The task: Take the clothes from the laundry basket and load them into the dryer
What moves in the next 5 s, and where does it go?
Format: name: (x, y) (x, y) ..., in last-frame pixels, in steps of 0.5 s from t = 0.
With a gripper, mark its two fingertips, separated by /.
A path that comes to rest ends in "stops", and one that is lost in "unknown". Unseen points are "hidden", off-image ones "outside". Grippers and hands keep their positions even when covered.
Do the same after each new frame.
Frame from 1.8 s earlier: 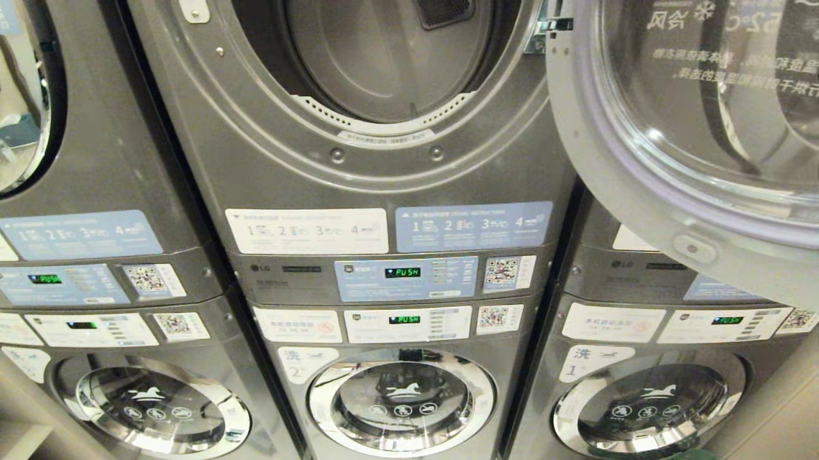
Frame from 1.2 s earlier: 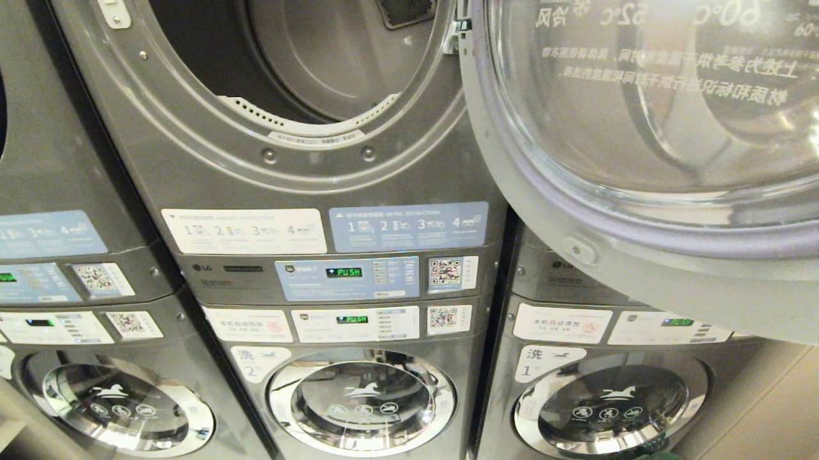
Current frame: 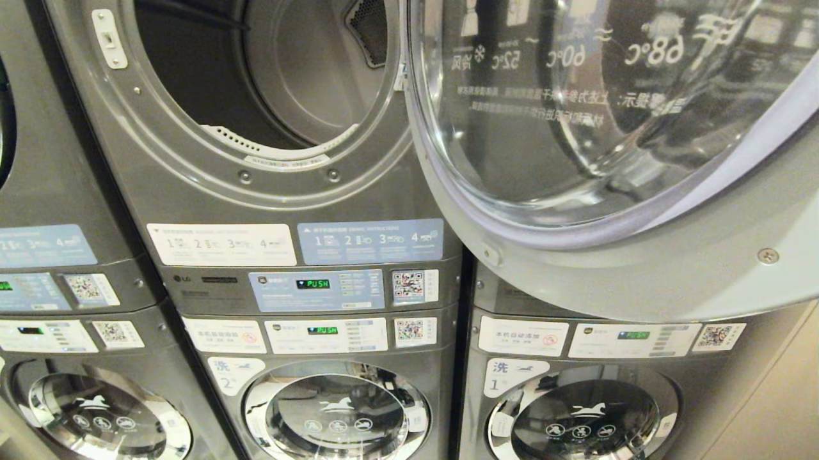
round glass dryer door: (627, 96) (615, 92) (614, 92) (606, 93) (582, 95) (289, 91) (206, 81) (210, 74) stops
right gripper: outside outside outside outside (710, 185)/(704, 208) (675, 284)/(672, 302) (683, 375)/(679, 385) outside outside outside outside

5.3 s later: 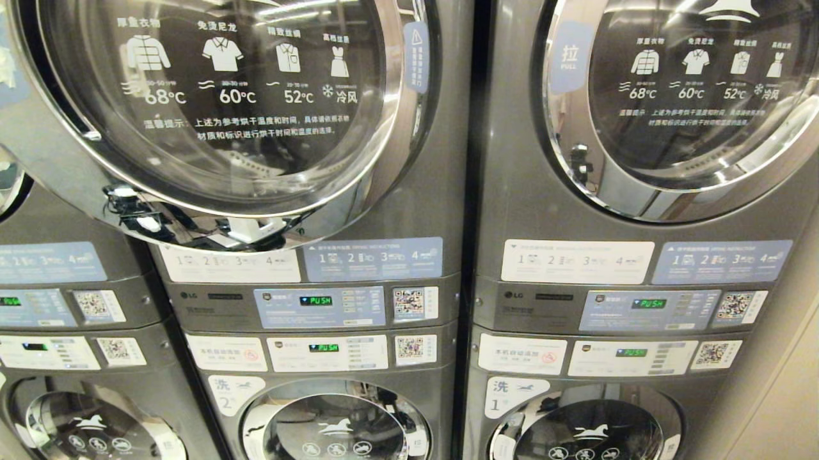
round glass dryer door: (202, 74) (203, 74) (203, 74) (203, 74) (215, 73) (228, 73) (251, 71) (263, 70) (269, 71) (271, 72) (263, 68)
left gripper: outside outside outside outside outside (27, 23)/(35, 29) (75, 32)/(84, 36) (100, 40)/(108, 44) (110, 44)/(118, 48) (116, 47)/(124, 51) (99, 34)/(107, 38)

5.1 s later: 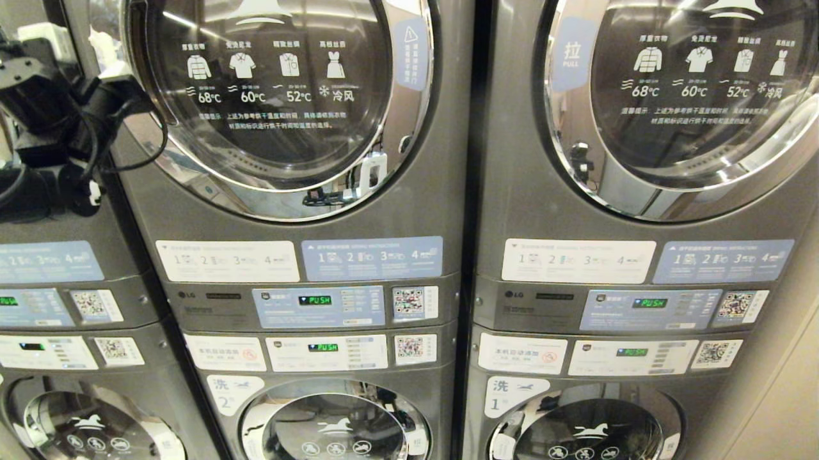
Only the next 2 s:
left gripper: (96, 32)/(105, 36) outside (40, 261)/(47, 267) outside outside

